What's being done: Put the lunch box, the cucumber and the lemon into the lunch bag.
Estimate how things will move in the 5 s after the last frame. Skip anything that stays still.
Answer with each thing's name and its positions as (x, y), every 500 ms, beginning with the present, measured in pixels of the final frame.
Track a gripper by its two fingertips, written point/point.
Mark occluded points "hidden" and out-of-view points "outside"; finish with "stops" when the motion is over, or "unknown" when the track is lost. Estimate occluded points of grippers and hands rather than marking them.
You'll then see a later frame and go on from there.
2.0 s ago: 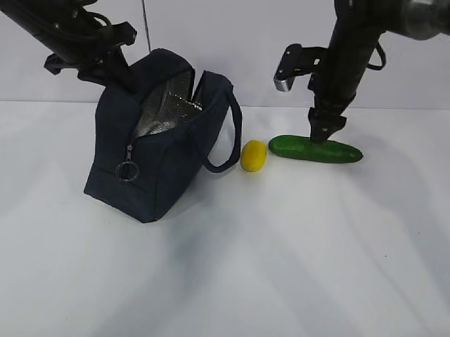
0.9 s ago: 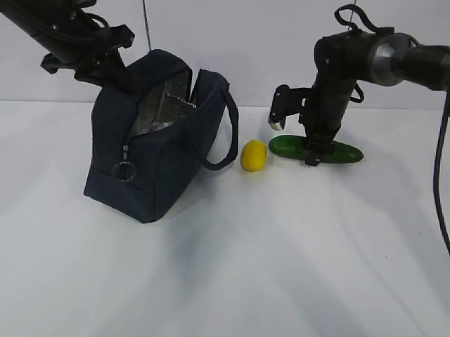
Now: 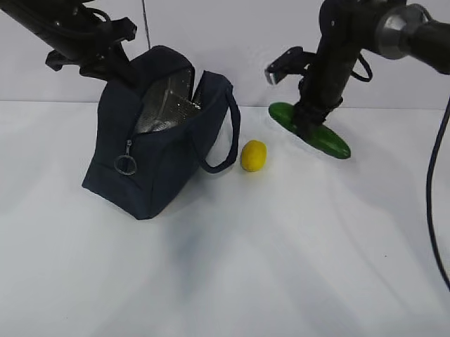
navy lunch bag: (156, 134) (162, 120) (171, 117) (170, 117) (168, 116) (164, 116) (160, 117) (155, 118) (143, 117) (137, 117) (134, 118)
green cucumber: (309, 131) (233, 58) (210, 34) (201, 56) (192, 78) hidden hidden hidden hidden (128, 118) (128, 118)
robot's left gripper: (164, 84)/(165, 84) (173, 67)/(174, 67) (184, 58)/(185, 58) (185, 56)/(186, 55) (184, 52)/(185, 51) (184, 52)/(185, 51) (184, 53)/(185, 52) (182, 55)/(183, 55) (146, 60)/(147, 59) (133, 63)/(134, 62) (132, 65)/(132, 64)
robot's right gripper: (300, 134)/(310, 123) (222, 56)/(237, 60) (199, 27)/(214, 35) (184, 65)/(197, 71) (182, 84)/(194, 90) (174, 106)/(186, 112) (170, 102)/(183, 109) (168, 101)/(184, 108) (182, 79)/(202, 84) (219, 78)/(243, 79) (232, 66)/(258, 67)

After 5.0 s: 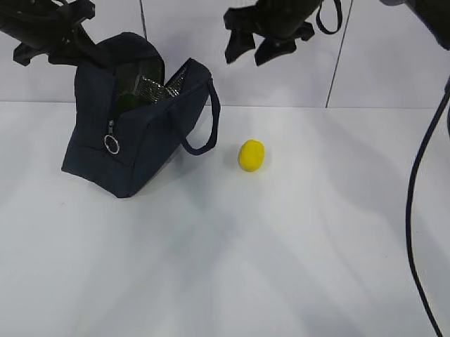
yellow lemon: (252, 156) (252, 156) (252, 156) (252, 156) (252, 156) (252, 156) (253, 156) (254, 156) (240, 128) (222, 90) (203, 52)
robot's left gripper: (131, 65)/(132, 64) (132, 65)/(132, 64) (131, 65)/(132, 64) (131, 64)/(132, 63) (131, 64)/(132, 63) (131, 64)/(132, 63) (131, 64)/(132, 63) (131, 64)/(132, 63) (131, 64)/(132, 63) (133, 62)/(134, 61) (145, 58)/(145, 57)
robot's right gripper: (228, 59)/(254, 61) (252, 112)/(279, 111) (249, 151)/(276, 155) (238, 143)/(264, 149) (237, 151)/(263, 157) (242, 150)/(267, 154) (239, 151)/(264, 156) (238, 158)/(263, 163) (240, 158)/(261, 162) (230, 86)/(252, 91) (188, 45)/(209, 57)

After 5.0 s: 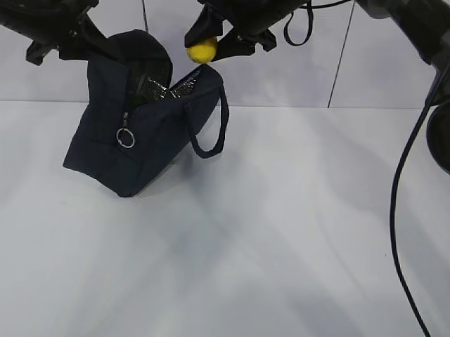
navy lunch bag: (141, 116) (157, 117) (161, 115) (161, 114) (162, 114) (162, 113) (162, 112) (161, 111) (161, 109) (168, 102) (175, 94)
yellow lemon: (202, 49) (184, 65) (178, 81) hidden hidden hidden hidden hidden hidden hidden hidden
robot's left gripper: (146, 57)/(147, 57) (165, 54)/(166, 53) (168, 49)/(169, 48) (172, 49)/(173, 48) (172, 48)/(173, 47) (172, 47)/(172, 47) (171, 47)/(172, 46) (171, 47)/(172, 46) (171, 46)/(171, 46) (171, 50)/(172, 49) (190, 42)/(191, 41)
robot's right gripper: (186, 44)/(207, 55) (166, 68)/(185, 78) (165, 84)/(185, 93) (153, 78)/(174, 86) (167, 84)/(188, 89) (205, 35)/(219, 35) (265, 25)/(266, 25) (264, 52)/(265, 52) (271, 59)/(272, 58) (301, 76)/(303, 76) (309, 89)/(310, 88)

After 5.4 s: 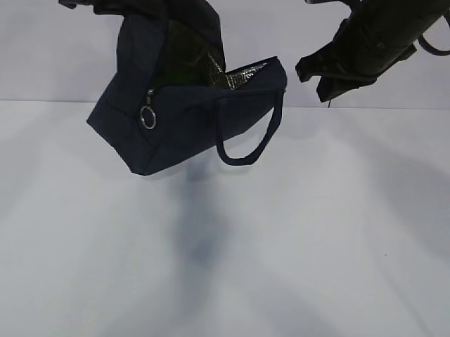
navy lunch bag: (180, 88) (175, 91) (169, 93) (157, 102) (165, 108) (176, 127) (186, 151) (195, 158) (205, 159) (199, 165) (192, 171)
green cucumber: (172, 90) (168, 89) (163, 89) hidden hidden hidden hidden hidden hidden hidden hidden
robot's left gripper: (184, 11)/(185, 10) (139, 23)/(140, 23) (157, 11)/(158, 11) (155, 2)/(156, 1) (164, 4)/(165, 3) (170, 51)/(170, 50) (189, 81)/(190, 80) (201, 61)/(202, 59) (215, 96)/(216, 95) (215, 116)/(216, 115) (206, 127)/(207, 127)
robot's right gripper: (320, 97)/(322, 96) (320, 104)/(321, 104) (331, 138)/(332, 138) (337, 140)/(338, 140) (339, 145)/(340, 144) (344, 147)/(346, 147) (344, 148)/(346, 148) (344, 150)/(345, 150) (340, 149)/(342, 149) (310, 137)/(312, 138) (262, 137)/(264, 138)

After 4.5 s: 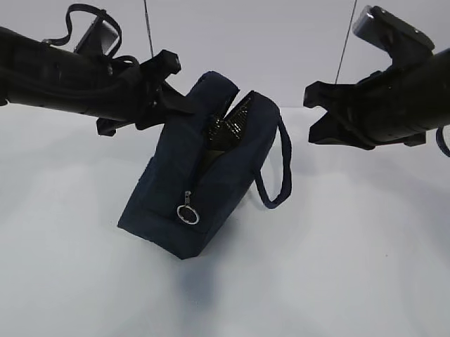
navy lunch bag: (199, 166) (192, 171) (182, 171) (172, 171) (170, 172) (170, 172) (171, 172) (171, 172) (173, 173) (175, 174) (178, 176)
robot's left gripper: (215, 116)/(216, 115) (206, 127)/(207, 127) (175, 121)/(176, 121) (158, 132)/(159, 132) (156, 136)/(158, 136) (158, 134)/(159, 134) (160, 133)/(161, 133) (161, 135)/(162, 134) (176, 139)/(177, 139) (178, 139)/(179, 139) (188, 139)/(189, 139)
robot's right gripper: (309, 137)/(310, 137) (260, 138)/(261, 139) (239, 147)/(240, 148) (225, 133)/(227, 135) (196, 123)/(208, 137) (171, 143)/(185, 156) (160, 149)/(174, 162) (157, 150)/(175, 165) (165, 157)/(174, 164) (171, 165)/(172, 166) (191, 172)/(192, 172)

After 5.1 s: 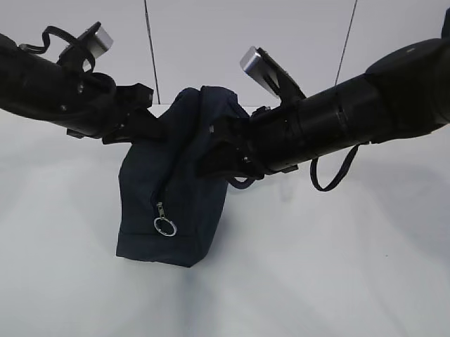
navy lunch bag: (179, 177) (185, 180) (200, 183) (212, 186) (220, 187) (220, 188) (216, 192) (214, 195) stops
robot's left gripper: (189, 140)/(191, 140) (201, 145)/(202, 144) (214, 148)/(215, 147) (231, 151)/(232, 151) (235, 145)/(236, 145) (234, 146)/(235, 146) (222, 153)/(245, 148) (185, 89)/(214, 91) (131, 57)/(156, 78) (111, 10)/(138, 33) outside
robot's right gripper: (196, 170)/(197, 171) (200, 160)/(201, 160) (236, 169)/(237, 169) (252, 168)/(253, 168) (258, 164)/(260, 164) (260, 169)/(261, 169) (250, 171)/(262, 170) (240, 153)/(260, 151) (262, 165)/(280, 159) (328, 89)/(346, 75) (359, 62)/(380, 45)

